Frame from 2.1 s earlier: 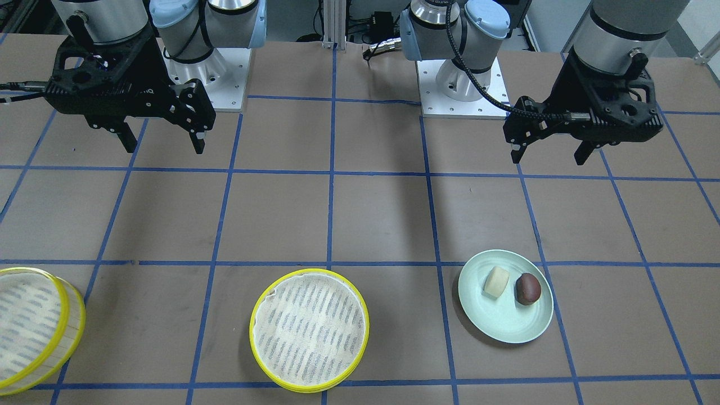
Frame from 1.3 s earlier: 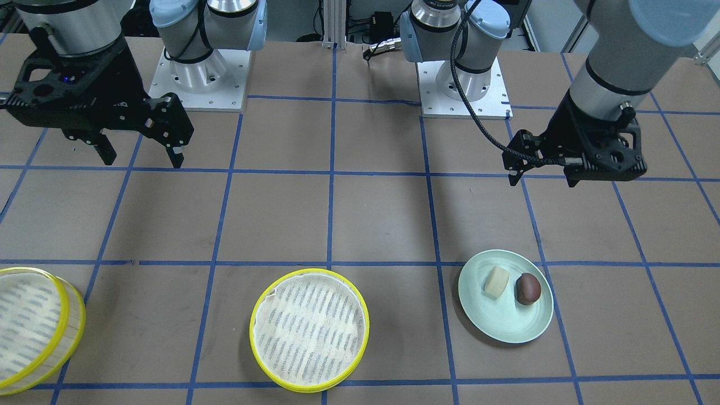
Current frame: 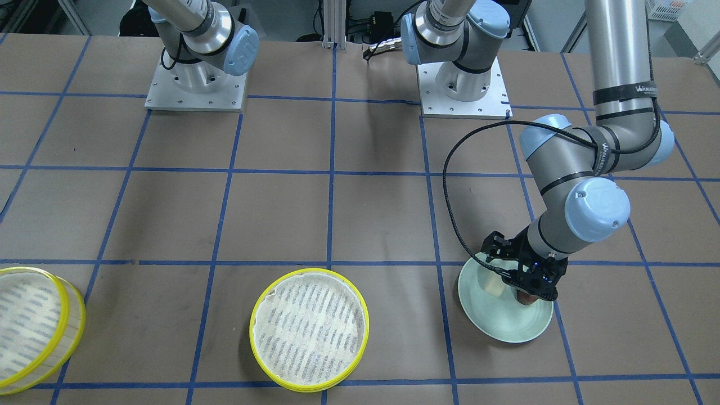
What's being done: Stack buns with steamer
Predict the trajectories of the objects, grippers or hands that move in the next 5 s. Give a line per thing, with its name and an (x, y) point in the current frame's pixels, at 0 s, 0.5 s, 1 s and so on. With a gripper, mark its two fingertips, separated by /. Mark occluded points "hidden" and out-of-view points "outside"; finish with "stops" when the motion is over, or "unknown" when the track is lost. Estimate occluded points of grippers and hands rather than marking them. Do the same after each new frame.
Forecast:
white bun: (496, 281) (498, 291) (500, 301) (502, 311) (428, 314) (359, 313) (343, 315) stops
yellow-rimmed steamer tray: (19, 328) (19, 328) (19, 328) (19, 328) (19, 328) (20, 325) (23, 310) (26, 297) (49, 287) (152, 295) (242, 306)
robot's left gripper: (527, 272)/(488, 257) (517, 277)/(488, 264) (511, 284)/(505, 281) (509, 297)/(504, 296) (428, 302)/(425, 302) (355, 299)/(352, 299) (340, 302)/(336, 302) (358, 301)/(320, 299) (412, 305)/(365, 305) (506, 313)/(459, 313) (547, 303)/(501, 300)
robot's right gripper: outside outside outside outside outside outside outside outside outside (64, 275)/(59, 274) (190, 283)/(185, 281)

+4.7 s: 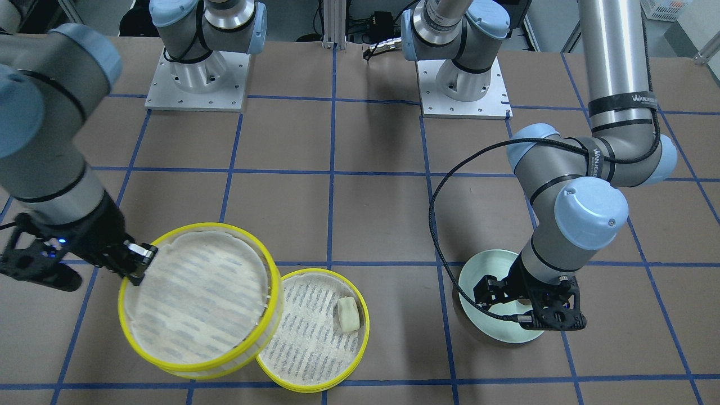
yellow-rimmed steamer tray: (201, 299) (268, 311) (283, 313) (296, 314) (300, 316) (303, 317) stops
robot's left gripper: (530, 307)/(484, 307) (557, 300)/(512, 294) (552, 294)/(509, 285) (538, 293)/(508, 286) (530, 294)/(523, 293) (542, 297)/(535, 296) (538, 287)/(533, 287) (536, 285)/(531, 284) (539, 284)/(533, 284) stops
robot's right gripper: (132, 277)/(127, 276) (221, 291)/(216, 290) (235, 292)/(231, 290) (241, 290)/(237, 288) (245, 291)/(241, 289) (249, 293)/(245, 291) (252, 295)/(248, 293) (253, 298)/(249, 297) (254, 297)/(250, 296) (254, 299)/(248, 297) (263, 301)/(227, 289)

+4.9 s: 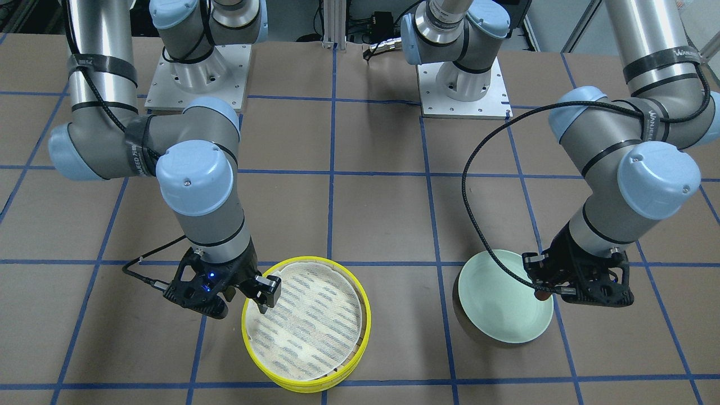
brown bun: (542, 288) (480, 290) (418, 292) (379, 298) (366, 308) (353, 319) stops
robot's left gripper: (543, 284)/(538, 283) (508, 281)/(502, 281) (405, 290)/(400, 290) (356, 314)/(351, 314) (349, 323)/(334, 326) (354, 310)/(315, 323) (366, 298)/(322, 305) (464, 268)/(417, 273) (548, 220)/(496, 223) (552, 187)/(500, 191) (553, 168)/(500, 171)
robot's right gripper: (262, 305)/(235, 296) (243, 243)/(190, 231) (194, 138)/(132, 133) (194, 123)/(132, 120) (195, 122)/(132, 122) (199, 122)/(137, 123) (199, 122)/(135, 124) (200, 124)/(138, 127) (199, 125)/(136, 127) (200, 126)/(138, 129) (203, 137)/(141, 140)

